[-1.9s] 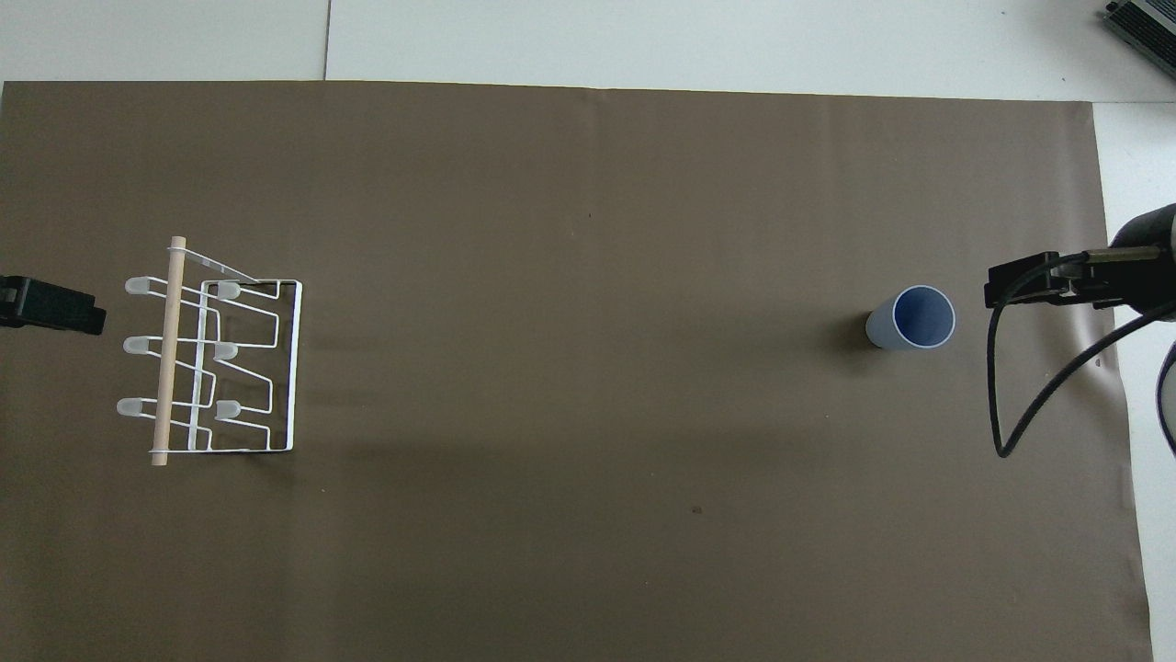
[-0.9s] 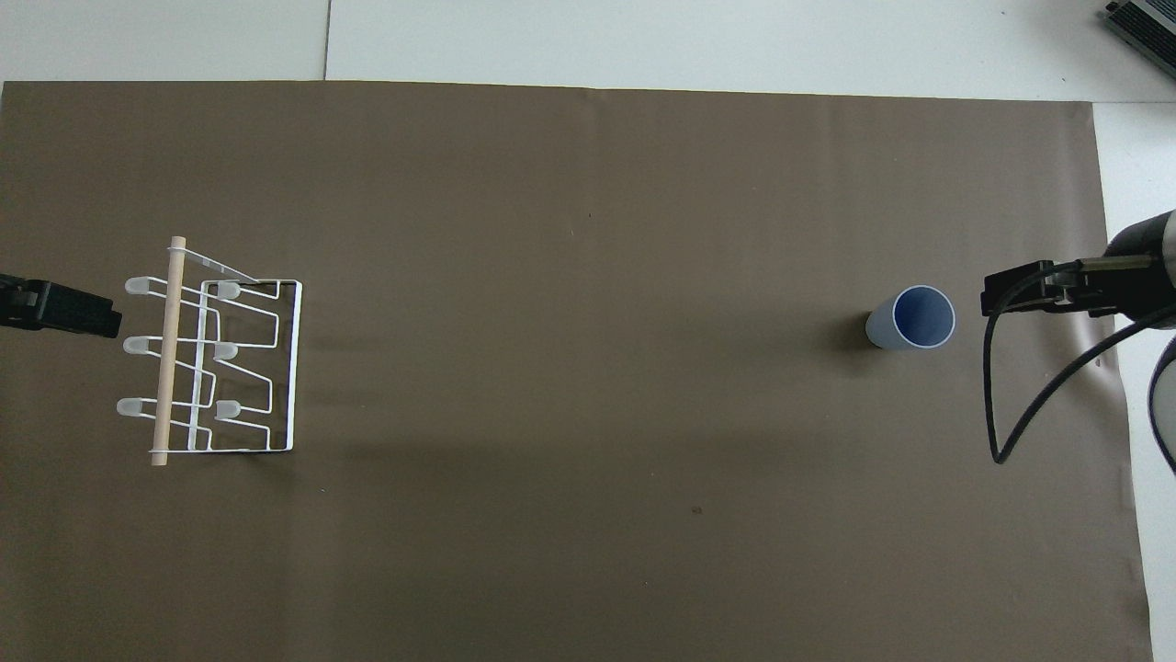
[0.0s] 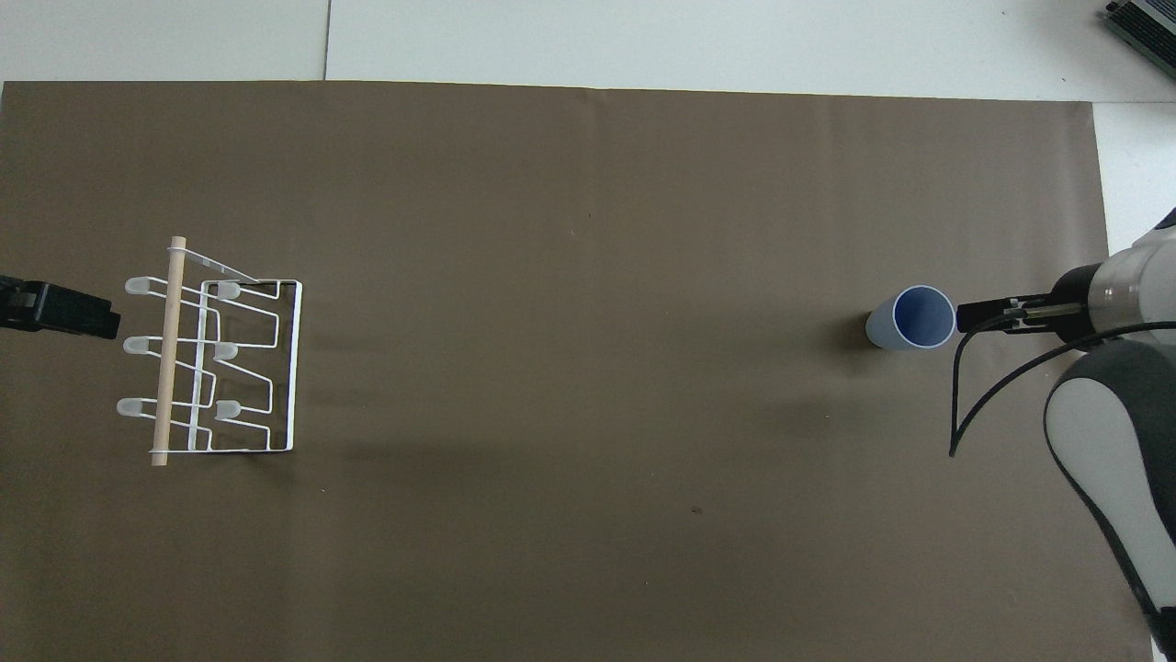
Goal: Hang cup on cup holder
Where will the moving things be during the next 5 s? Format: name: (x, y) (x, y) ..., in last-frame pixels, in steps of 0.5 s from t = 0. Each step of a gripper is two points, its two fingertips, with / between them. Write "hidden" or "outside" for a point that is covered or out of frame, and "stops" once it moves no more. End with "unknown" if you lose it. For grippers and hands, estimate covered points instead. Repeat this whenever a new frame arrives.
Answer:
light blue cup: (911, 318) (911, 318) (911, 318) (910, 317) (903, 308) (877, 280) (803, 266) (723, 285) (665, 319) (654, 329) (635, 333)
robot's left gripper: (104, 323)/outside (101, 323)/outside (101, 323)/outside (101, 323)/outside (101, 323)/outside (101, 323)/outside (102, 326)/outside (157, 322)/(71, 275) (305, 352)/(256, 272) (413, 377)/(383, 276) (473, 371)/(444, 263)
robot's right gripper: (1046, 316)/(964, 320) (994, 309)/(926, 314) (982, 312)/(917, 320) (955, 318)/(932, 321) (945, 306)/(943, 306) (920, 275)/(917, 275) (843, 264)/(840, 264) (762, 288)/(761, 287) (696, 336)/(696, 334) (688, 342)/(688, 341) (655, 353)/(656, 351)

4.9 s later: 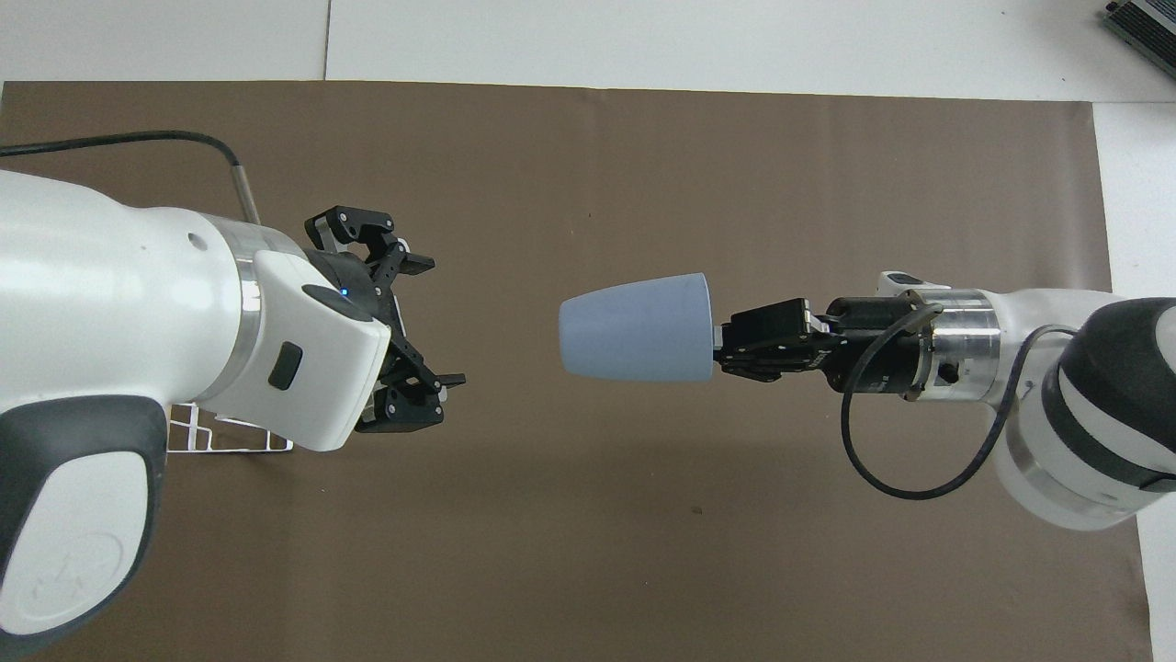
light blue cup: (639, 331) (624, 338) (619, 340) (621, 342) (625, 345) (638, 351) (638, 362) (565, 378) (447, 375) hidden hidden
robot's left gripper: (450, 374)/(422, 268) (540, 390)/(507, 280) (583, 416)/(548, 308) (615, 406)/(574, 301) (618, 394)/(582, 305) (622, 397)/(585, 309) (630, 409)/(595, 328) (553, 437)/(523, 362) (387, 419)/(354, 351) (254, 378)/(243, 308) (217, 340)/(223, 271)
robot's right gripper: (670, 344)/(671, 343) (652, 354)/(652, 352) (652, 354)/(653, 352) (653, 355)/(653, 353) (656, 356)/(656, 354) (659, 356)/(659, 353) (685, 355)/(694, 322) (759, 342)/(741, 315) (873, 331)/(813, 330) (1003, 288)/(923, 297) (1147, 292)/(1045, 285)

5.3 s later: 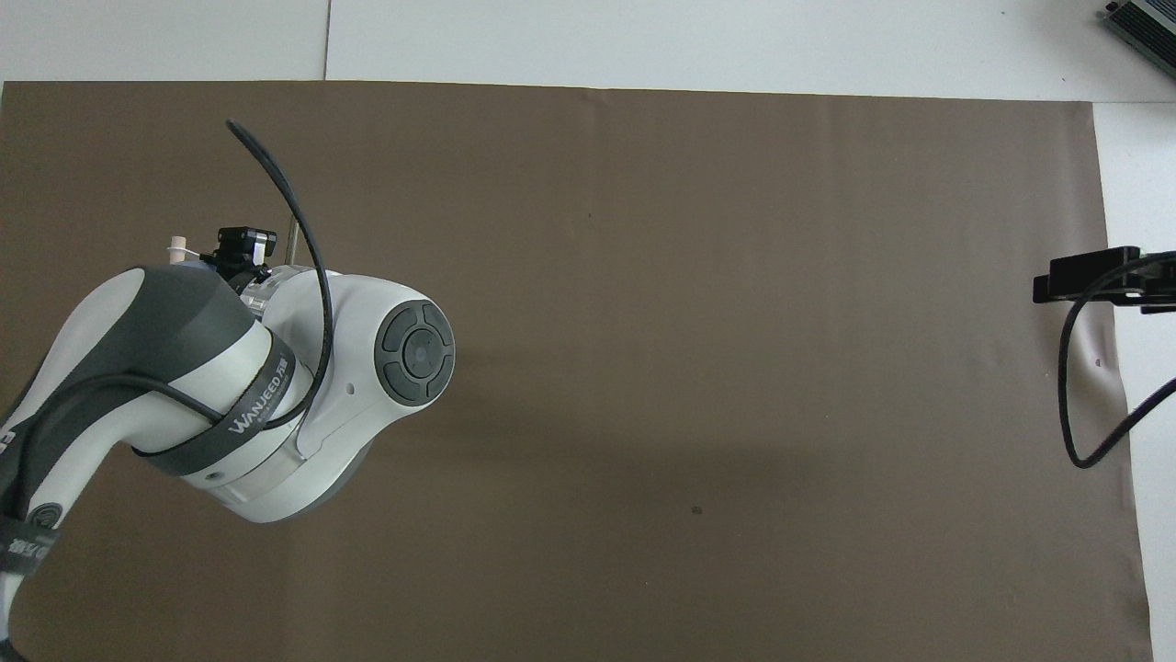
light blue cup: hidden (191, 287) (191, 287) hidden hidden hidden (257, 298) stops
robot's left gripper: (198, 328)/(207, 260) (178, 313)/(188, 247) (181, 312)/(191, 246) (179, 318)/(190, 237) (192, 328)/(176, 241) (266, 335)/(201, 269) (259, 342)/(162, 319) (180, 347)/(77, 347) (159, 345)/(54, 348) (146, 347)/(41, 351) (142, 348)/(36, 353)
robot's right gripper: (1144, 299)/(1043, 289) (1150, 311)/(1047, 300) (1163, 310)/(1060, 298) (1158, 310)/(1054, 299) (1164, 310)/(1058, 301) (1157, 312)/(1051, 306) (1154, 315)/(1049, 313) (1163, 316)/(1057, 314) outside/(1074, 319) (1169, 330)/(1062, 328) (1164, 335)/(1058, 333)

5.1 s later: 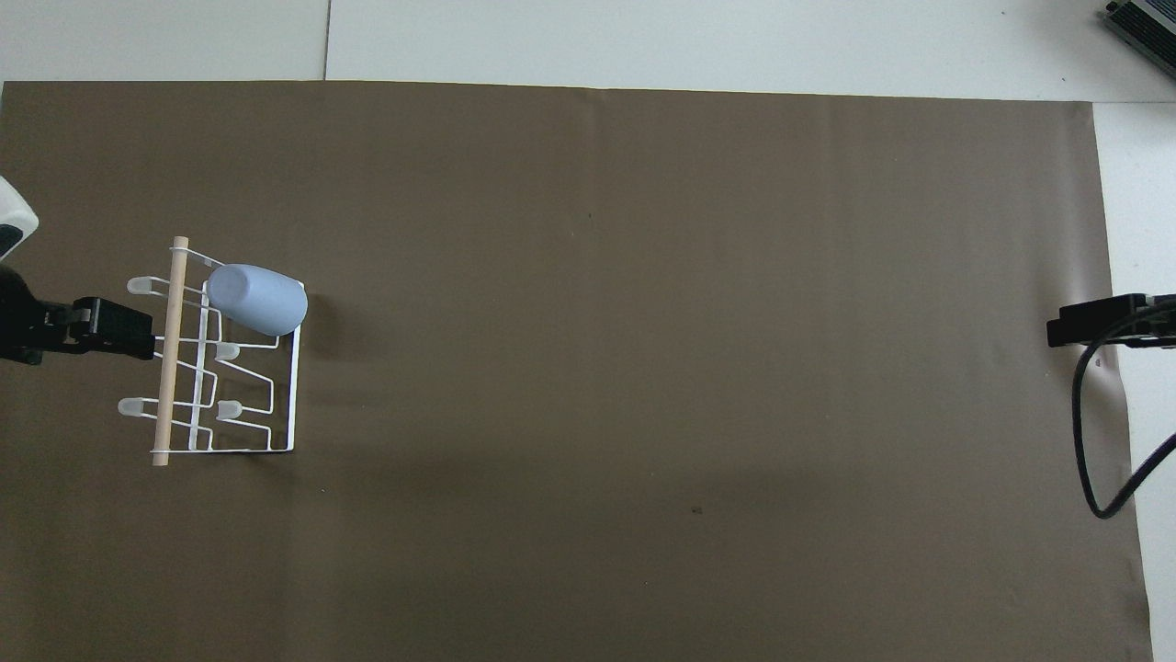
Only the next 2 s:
robot's left gripper: (141, 345)/(34, 350) (73, 330)/outside (81, 324)/outside (87, 320)/outside (83, 306)/outside

